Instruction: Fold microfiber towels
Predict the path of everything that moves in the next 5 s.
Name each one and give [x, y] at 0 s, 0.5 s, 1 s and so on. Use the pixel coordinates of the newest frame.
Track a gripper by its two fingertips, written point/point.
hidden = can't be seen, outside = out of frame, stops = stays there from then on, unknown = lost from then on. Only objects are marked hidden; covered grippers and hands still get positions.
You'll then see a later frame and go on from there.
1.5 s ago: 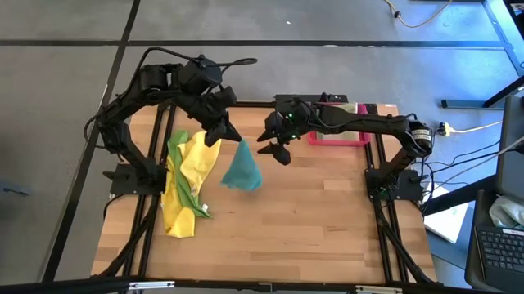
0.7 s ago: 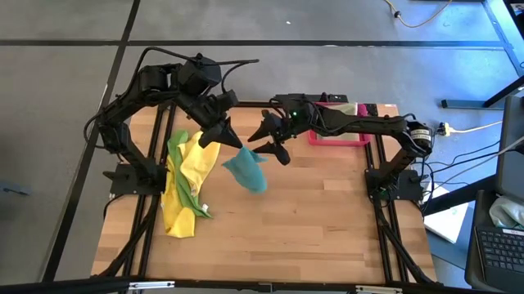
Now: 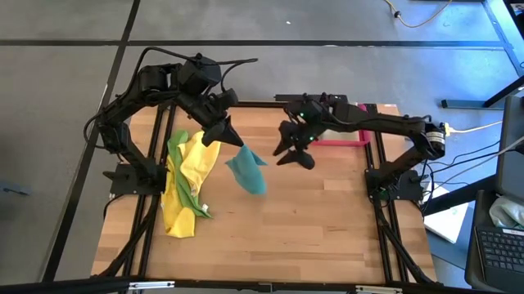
teal microfiber towel: [247, 170] [247, 169] [247, 167] [249, 167] [256, 171] [276, 188] [276, 194] [278, 181] stops
robot's left gripper: [242, 145]/[242, 145] [245, 143]/[245, 143] [245, 143]/[245, 143] [244, 140]/[244, 140] [230, 142]/[230, 142] [237, 171]/[237, 171] [233, 172]/[233, 172] [230, 156]/[230, 156] [247, 143]/[247, 143] [254, 146]/[254, 149] [247, 146]/[247, 150]
robot's right gripper: [278, 165]/[274, 156] [261, 156]/[259, 145] [259, 166]/[255, 155] [258, 161]/[258, 158] [289, 172]/[289, 172] [318, 181]/[317, 181] [296, 173]/[296, 173] [298, 153]/[298, 153] [298, 154]/[298, 153] [300, 149]/[300, 149] [298, 154]/[298, 154]

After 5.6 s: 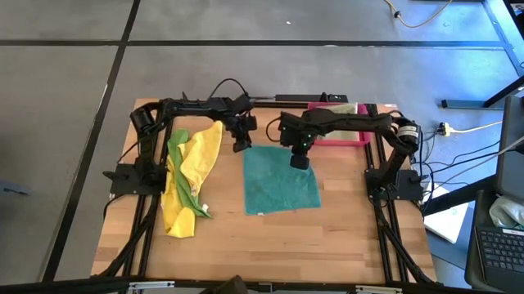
robot's left gripper: [252, 145]/[252, 148] [263, 146]/[262, 150] [266, 148]/[265, 152] [263, 144]/[263, 147] [273, 148]/[272, 152] [279, 140]/[278, 144] [281, 153]/[279, 156] [272, 149]/[271, 153] [255, 148]/[255, 151] [251, 146]/[251, 149] [242, 146]/[242, 147]

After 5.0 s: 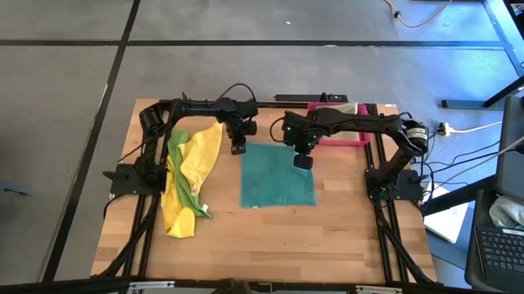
teal microfiber towel: [278, 175] [279, 179] [278, 183] [278, 188] stops
robot's left gripper: [242, 146]/[242, 147] [247, 146]/[247, 146] [244, 168]/[244, 168] [243, 184]/[243, 184] [246, 186]/[246, 188] [244, 177]/[244, 180] [247, 167]/[248, 170] [246, 168]/[247, 171] [245, 164]/[245, 166] [246, 165]/[247, 168] [251, 180]/[253, 182]
robot's right gripper: [298, 152]/[298, 152] [304, 154]/[304, 154] [312, 178]/[312, 178] [312, 193]/[312, 193] [309, 196]/[308, 194] [310, 191]/[309, 187] [306, 184]/[306, 180] [315, 178]/[315, 174] [314, 182]/[315, 178] [311, 171]/[312, 162] [306, 171]/[306, 161]

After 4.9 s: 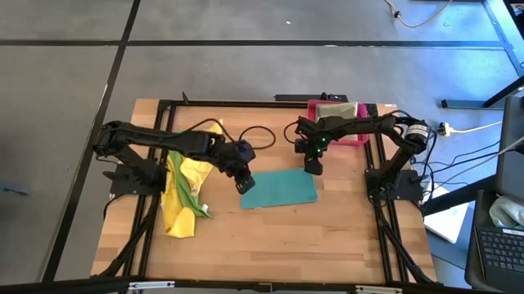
teal microfiber towel: [278, 188] [278, 188] [277, 192] [277, 197] [277, 203] [275, 204] [265, 195] [258, 185] [251, 184] [237, 189] [225, 198]
robot's left gripper: [250, 177]/[252, 180] [251, 183]/[253, 186] [251, 178]/[253, 181] [244, 189]/[244, 193] [262, 187]/[264, 190] [278, 196]/[280, 198] [272, 190]/[274, 192] [264, 178]/[266, 180] [262, 175]/[265, 177] [260, 163]/[262, 165] [256, 161]/[258, 164]
robot's right gripper: [305, 170]/[305, 160] [310, 176]/[310, 167] [313, 185]/[313, 184] [314, 204]/[314, 204] [300, 214]/[300, 214] [292, 206]/[292, 205] [277, 188]/[277, 188] [266, 175]/[266, 175] [252, 170]/[252, 170] [235, 176]/[235, 176] [223, 185]/[223, 184]

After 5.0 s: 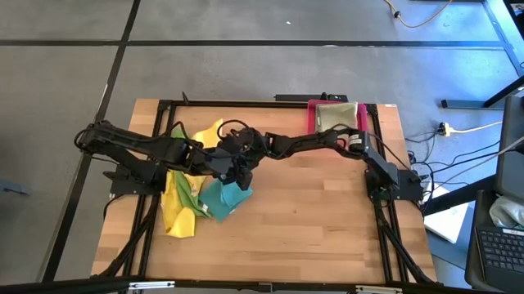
robot's left gripper: [256, 161]/[258, 164] [253, 164]/[255, 166] [250, 167]/[252, 170] [250, 166]/[253, 169] [248, 157]/[250, 159] [247, 157]/[250, 159] [228, 155]/[230, 157] [219, 145]/[221, 147] stops
robot's right gripper: [223, 185]/[223, 184] [212, 190]/[212, 190] [211, 199]/[211, 198] [217, 195]/[217, 195] [208, 203]/[208, 202] [207, 201]/[208, 198] [229, 206]/[230, 206] [229, 182]/[231, 182] [229, 189]/[233, 184] [224, 197]/[228, 192] [234, 200]/[238, 194]

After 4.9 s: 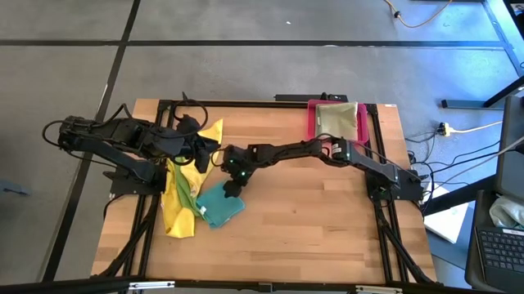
teal microfiber towel: [219, 204] [219, 204] [216, 204] [252, 169] [287, 135] [316, 107] [317, 112] [332, 123] stops
robot's left gripper: [219, 143]/[220, 146] [219, 145]/[221, 147] [219, 145]/[221, 147] [220, 144]/[222, 146] [223, 133]/[225, 136] [223, 131]/[225, 134] [222, 124]/[225, 127] [222, 118]/[225, 121] [224, 114]/[226, 117] [225, 119]/[228, 121] [226, 121]/[228, 124]
robot's right gripper: [229, 198]/[233, 193] [229, 204]/[234, 199] [221, 203]/[224, 198] [243, 191]/[243, 191] [284, 138]/[284, 138] [321, 95]/[322, 95] [323, 103]/[323, 103] [340, 120]/[340, 120] [342, 121]/[343, 121] [339, 121]/[348, 119] [333, 112]/[340, 110]

